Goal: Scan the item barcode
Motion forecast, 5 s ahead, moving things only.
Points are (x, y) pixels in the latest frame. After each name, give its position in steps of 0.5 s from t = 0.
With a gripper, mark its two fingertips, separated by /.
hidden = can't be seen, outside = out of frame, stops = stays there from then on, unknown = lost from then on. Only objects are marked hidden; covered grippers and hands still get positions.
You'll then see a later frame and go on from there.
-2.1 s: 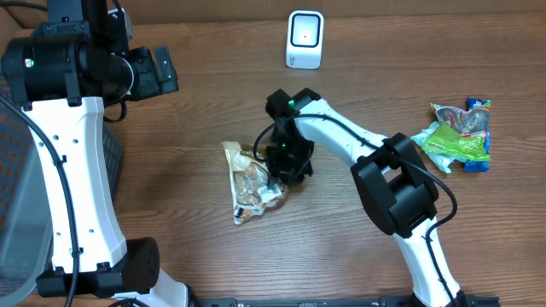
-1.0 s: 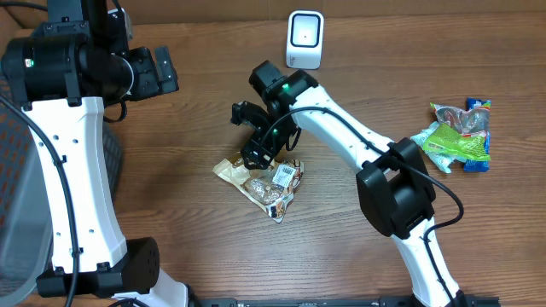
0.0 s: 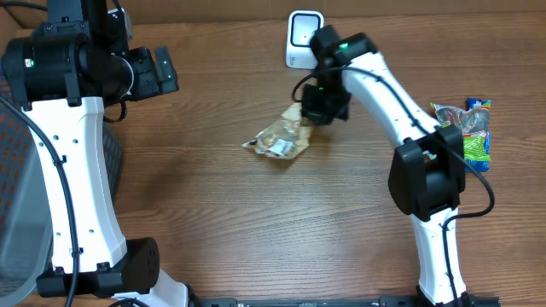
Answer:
tan snack pouch with clear window: (282, 136) (296, 145) (296, 145) (299, 144) (300, 146) (294, 152) (294, 146) (293, 141) (296, 137) (300, 133) (305, 129)
robot's right gripper: (310, 126)/(310, 126) (311, 158)/(337, 157) (295, 113)/(325, 96) (291, 130)/(307, 105) (304, 137)/(314, 129) (289, 142)/(316, 147) (287, 166)/(309, 164) (297, 170)/(298, 170) (330, 132)/(331, 132) (315, 128)/(352, 118) (323, 118)/(350, 131)

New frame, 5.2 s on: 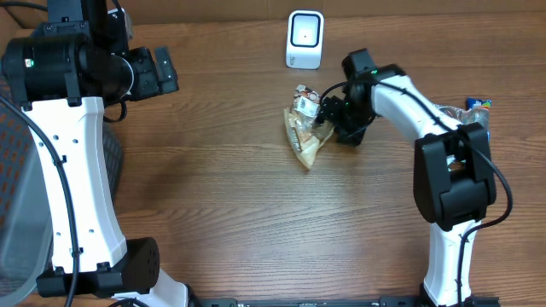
tan snack pouch with clear window: (307, 127) (297, 124) (308, 117) (328, 104) (340, 90) (339, 83) (343, 92) (351, 111) (345, 117) (334, 127) (332, 127)
robot's right gripper: (311, 127)/(333, 141) (307, 128)/(314, 133) (314, 129)/(320, 131) (340, 102)/(347, 101) (354, 89)/(361, 88) (357, 74)/(363, 73) (340, 88)/(347, 86) (358, 90)/(397, 90) (350, 117)/(381, 130) (317, 140)/(349, 142) (332, 109)/(363, 110)

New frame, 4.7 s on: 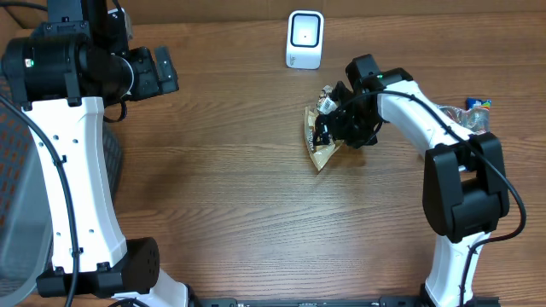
tan snack pouch with clear window: (331, 127) (333, 126) (333, 126) (333, 126) (333, 126) (333, 126) (333, 126) (337, 131) (305, 137) (246, 142) (259, 153)
robot's right gripper: (315, 143)/(346, 143) (333, 99)/(367, 98) (340, 105)/(370, 91) (339, 117)/(369, 120) (341, 92)/(369, 102) (300, 119)/(332, 119) (300, 133)/(323, 130) (317, 134)/(318, 134) (295, 123)/(295, 123) (240, 133)/(240, 133) (312, 138)/(312, 138)

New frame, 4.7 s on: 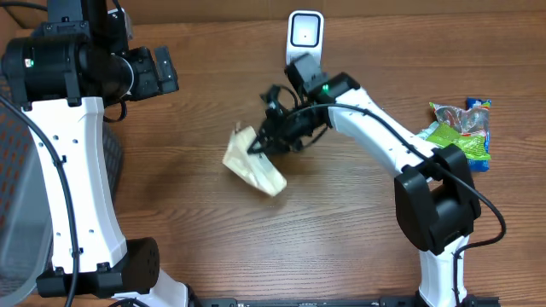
tan snack pouch with clear window: (254, 160) (262, 147) (270, 134) (292, 132) (321, 136) (337, 138) (336, 138) (335, 138) (339, 126) (355, 66) (366, 8)
robot's right gripper: (253, 155)/(253, 155) (340, 129)/(340, 129) (268, 149)/(268, 149) (318, 146)/(318, 146) (307, 140)/(322, 144) (334, 117)/(364, 123) (340, 122)/(365, 139) (341, 128)/(350, 135) (354, 122)/(356, 123) (360, 28)/(362, 28) outside

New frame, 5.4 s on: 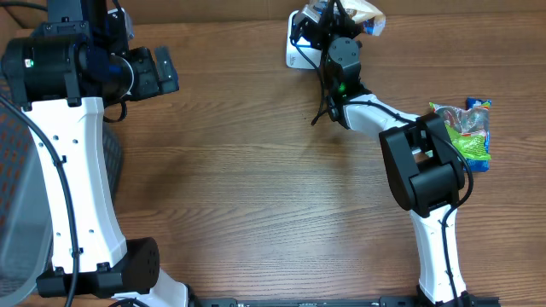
tan snack pouch with clear window: (346, 13) (331, 10) (328, 14) (348, 41) (368, 67) (455, 108) (465, 131) stops
robot's right gripper: (332, 2)/(333, 1) (314, 8)/(314, 7) (312, 9)/(312, 8) (291, 9)/(291, 9) (291, 50)/(292, 50) (483, 101)/(484, 101) (491, 101)/(503, 129) (527, 69)/outside (530, 111)/outside outside (542, 52)/outside

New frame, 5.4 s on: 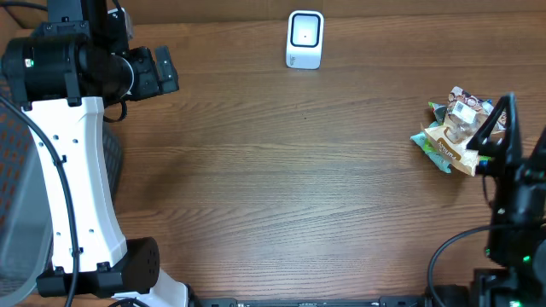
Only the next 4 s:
robot's left gripper: (123, 91)/(173, 76) (123, 91)/(173, 76) (123, 91)/(173, 76) (123, 91)/(173, 76) (123, 91)/(173, 76) (123, 90)/(173, 75) (119, 65)/(173, 61) (129, 128)/(186, 133) (145, 161)/(195, 164)
robot's right gripper: (504, 99)/outside (449, 159)/(493, 157) (402, 172)/(447, 166) (398, 175)/(443, 170) stops

